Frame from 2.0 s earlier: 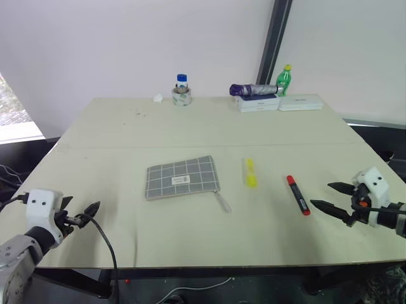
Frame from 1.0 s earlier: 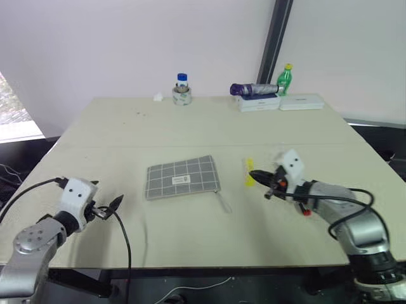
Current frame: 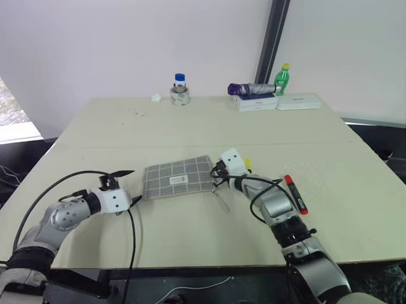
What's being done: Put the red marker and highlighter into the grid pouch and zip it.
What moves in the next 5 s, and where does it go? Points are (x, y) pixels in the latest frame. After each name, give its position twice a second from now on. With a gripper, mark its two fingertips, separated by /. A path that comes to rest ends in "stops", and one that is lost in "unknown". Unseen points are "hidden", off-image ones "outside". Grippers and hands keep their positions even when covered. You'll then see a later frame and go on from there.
gray grid pouch: (180, 178) (176, 179) (174, 178) (174, 177) (173, 178) (172, 179) (171, 178) (171, 178) (175, 175) (189, 172) (194, 170)
red and black marker: (296, 194) (296, 194) (293, 193) (290, 192) stops
left gripper: (135, 171)/(142, 195) (145, 170)/(148, 198) (151, 173)/(156, 199) (156, 178)/(163, 201) (159, 183)/(167, 203) (131, 183)/(136, 211) (142, 175)/(141, 203) (152, 189)/(151, 202) (155, 188)/(154, 193) (157, 170)/(162, 172) (162, 172)/(167, 175)
right gripper: (212, 170)/(217, 165) (209, 174)/(213, 169) (207, 174)/(212, 169) (208, 174)/(213, 169) (208, 174)/(213, 169) (207, 173)/(211, 168) (205, 172)/(209, 167) (205, 171)/(209, 166) (209, 169)/(215, 163) (223, 162)/(237, 150) (231, 154)/(246, 144)

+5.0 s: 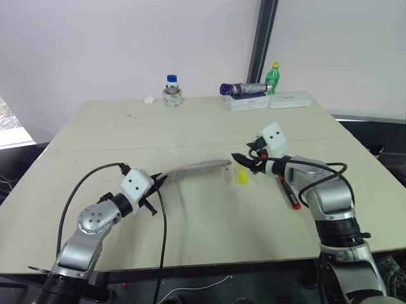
gray grid pouch: (194, 170) (197, 165) (200, 163) (200, 162) (201, 155) (196, 151) (190, 152) (193, 153) (199, 154) (202, 156) (204, 167)
yellow highlighter: (242, 171) (242, 171) (242, 171) hidden hidden hidden (247, 171) (247, 168) (240, 159) (233, 159) (230, 170)
left gripper: (162, 172)/(167, 175) (168, 172)/(173, 175) (170, 172)/(175, 174) (171, 170)/(176, 173) (175, 166)/(180, 168) (168, 162)/(173, 163) (163, 163)/(168, 165) (167, 165)/(172, 167) (173, 165)/(177, 168) (175, 167)/(180, 170) (181, 177)/(185, 181)
right gripper: (231, 154)/(246, 144) (219, 168)/(233, 160) (218, 164)/(229, 159) (209, 166)/(215, 161) (190, 179)/(200, 165) (202, 174)/(213, 160) (233, 172)/(240, 162) (246, 173)/(251, 165) (242, 170)/(250, 162) (237, 170)/(246, 163) (236, 180)/(243, 171)

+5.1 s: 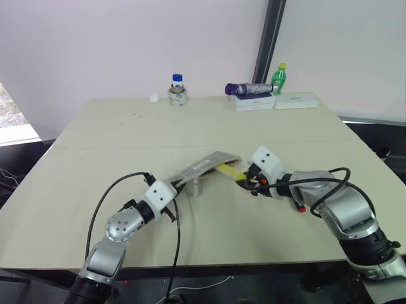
gray grid pouch: (205, 169) (209, 176) (213, 181) (217, 175) (221, 169) (225, 165) (229, 167) (232, 170) (232, 173) (231, 180) (231, 175)
yellow highlighter: (230, 172) (226, 181) (230, 185) hidden hidden hidden hidden hidden hidden hidden hidden
red and black marker: (294, 193) (296, 193) (297, 194) (284, 188) (272, 182) (261, 178) (262, 181) (263, 180) (261, 183) (243, 188) (239, 185)
left gripper: (183, 179)/(186, 184) (189, 190)/(191, 195) (190, 190)/(193, 194) (192, 183)/(196, 187) (195, 177)/(199, 180) (197, 172)/(202, 175) (201, 175)/(205, 178) (203, 176)/(207, 180) (206, 179)/(209, 183) (214, 191)/(216, 196) (214, 186)/(216, 191)
right gripper: (235, 182)/(243, 173) (235, 194)/(245, 177) (242, 196)/(251, 171) (251, 192)/(258, 174) (259, 188)/(265, 176) (266, 185)/(271, 179) (267, 188)/(272, 182) (270, 187)/(274, 180) (268, 190)/(271, 183) (251, 195)/(251, 187) (244, 200)/(244, 179)

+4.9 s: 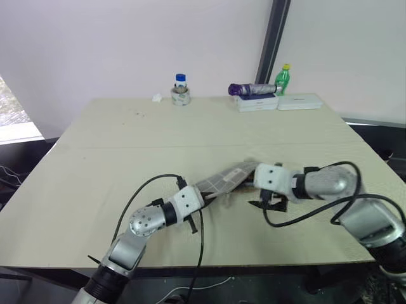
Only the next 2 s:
gray grid pouch: (230, 180) (238, 156) (241, 157) (238, 159) (233, 164)
left gripper: (214, 192)/(216, 197) (212, 165)/(216, 165) (216, 166)/(220, 167) (211, 167)/(216, 168) (203, 167)/(207, 168)
right gripper: (247, 202)/(244, 182) (232, 189)/(244, 167) (224, 174)/(235, 162) (239, 162)/(243, 159) (265, 155)/(270, 151)

